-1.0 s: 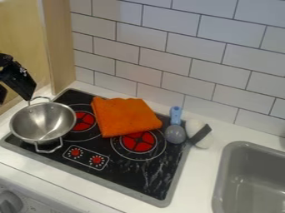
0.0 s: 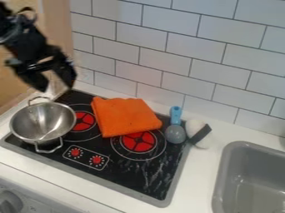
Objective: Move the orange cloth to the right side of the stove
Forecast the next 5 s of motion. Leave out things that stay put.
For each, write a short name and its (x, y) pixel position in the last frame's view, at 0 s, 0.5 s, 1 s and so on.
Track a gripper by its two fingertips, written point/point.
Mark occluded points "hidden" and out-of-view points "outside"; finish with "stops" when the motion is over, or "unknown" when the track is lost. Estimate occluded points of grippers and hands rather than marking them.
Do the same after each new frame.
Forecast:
orange cloth: (124, 116) (124, 116) (124, 116) (125, 116) (127, 114) (128, 114) (128, 115) (127, 126) (131, 142) (140, 174) (144, 189)
black robot gripper: (44, 91)/(71, 87) (67, 94)/(94, 93) (91, 98)/(117, 99) (111, 101)/(137, 105) (120, 107)/(143, 114) (121, 108)/(143, 117) (120, 109)/(143, 118) (118, 118)/(142, 128) (123, 133)/(148, 147) (132, 159)/(159, 178) (134, 173)/(163, 194)

